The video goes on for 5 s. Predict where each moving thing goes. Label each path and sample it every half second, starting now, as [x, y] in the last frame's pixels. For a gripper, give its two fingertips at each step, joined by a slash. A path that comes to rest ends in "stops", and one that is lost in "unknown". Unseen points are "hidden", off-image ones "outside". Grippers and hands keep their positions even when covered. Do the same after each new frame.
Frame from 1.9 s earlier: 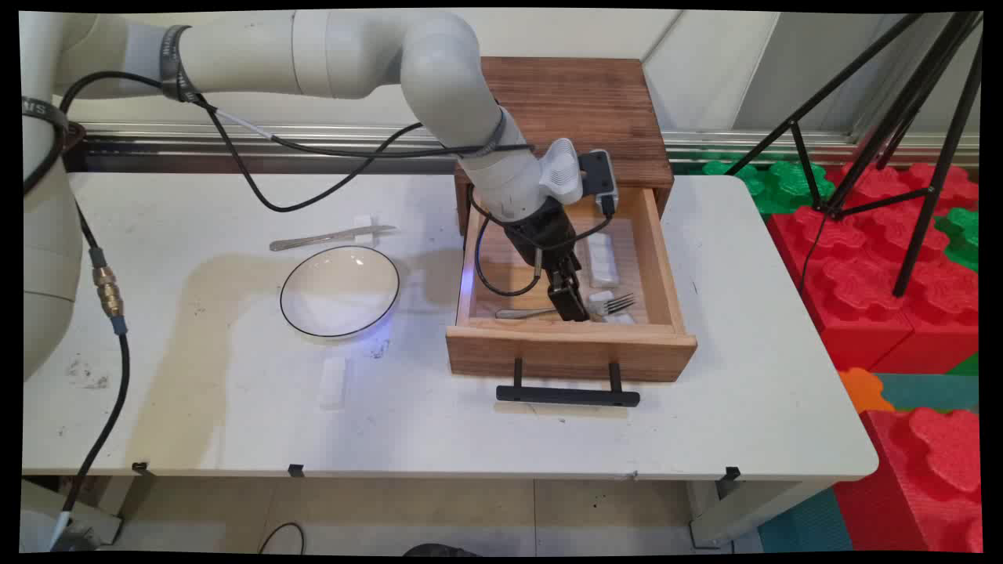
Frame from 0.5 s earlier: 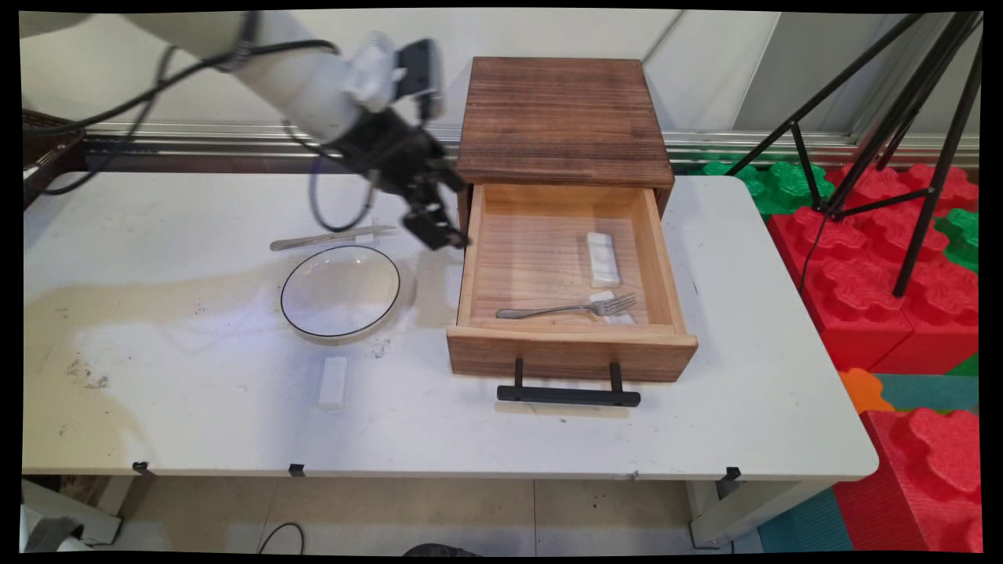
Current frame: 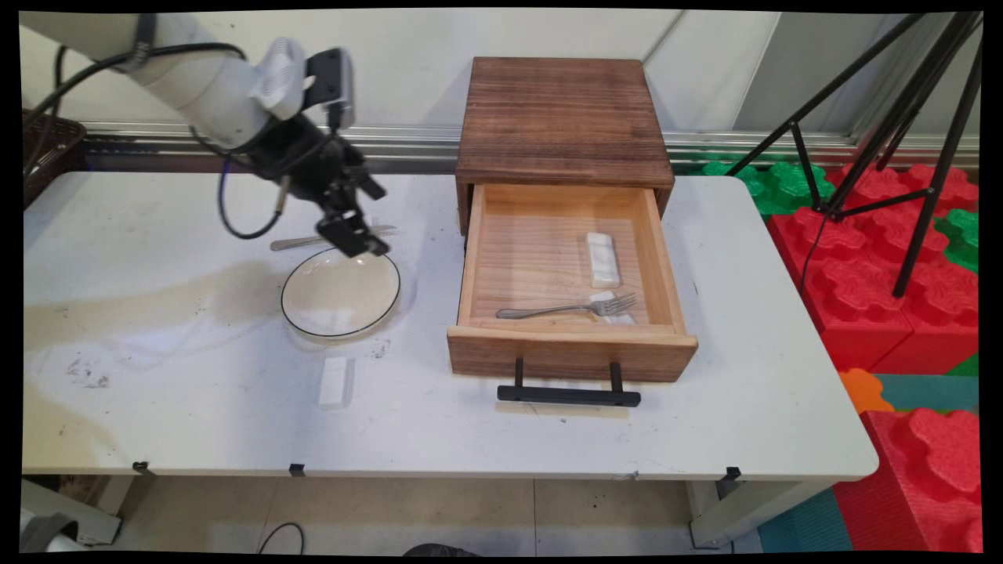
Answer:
silver table knife: [332, 237] [332, 237] [332, 237] [332, 237] [332, 237] [332, 237] [332, 237] [329, 233] [326, 227] [323, 197] [336, 148]
black robot gripper: [384, 252]/[381, 194] [344, 243]/[338, 190] [332, 227]/[326, 179] [328, 227]/[323, 181] [330, 234]/[327, 190] [336, 239]/[333, 199] [342, 243]/[340, 210] [338, 238]/[338, 217] [335, 230]/[335, 220] [334, 200]/[333, 191] [346, 150]/[343, 142]

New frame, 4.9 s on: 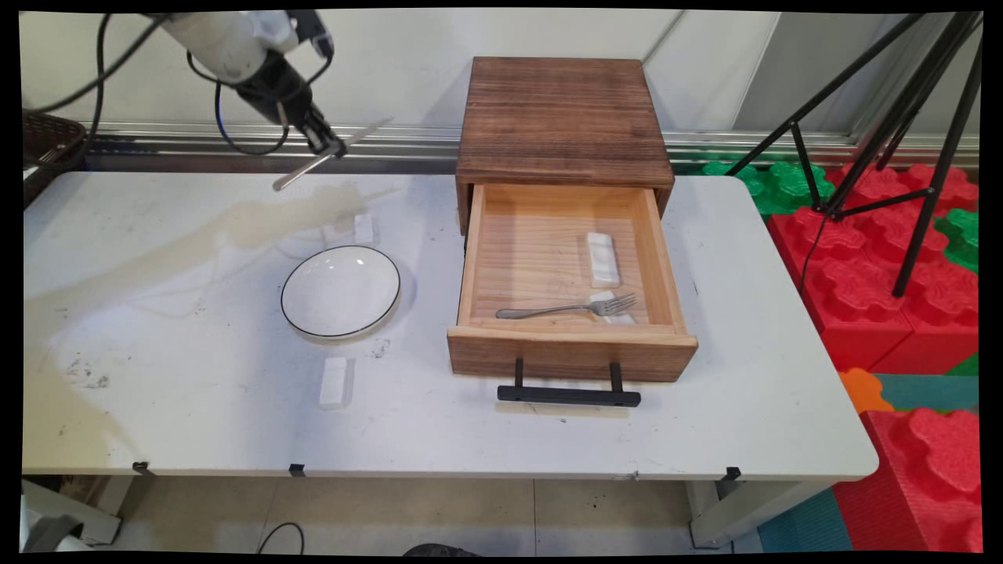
silver table knife: [331, 154] [369, 115] [422, 108] [480, 117] [540, 134] [571, 161] [577, 197] [574, 225] [568, 237] [563, 247] [567, 246]
black robot gripper: [342, 155]/[339, 147] [378, 118]/[375, 111] [431, 113]/[428, 104] [489, 122]/[486, 113] [549, 140]/[546, 131] [579, 167]/[576, 158] [583, 202]/[581, 193] [580, 230]/[579, 221] [575, 243]/[574, 233] [571, 253]/[569, 244] [575, 254]/[574, 243]

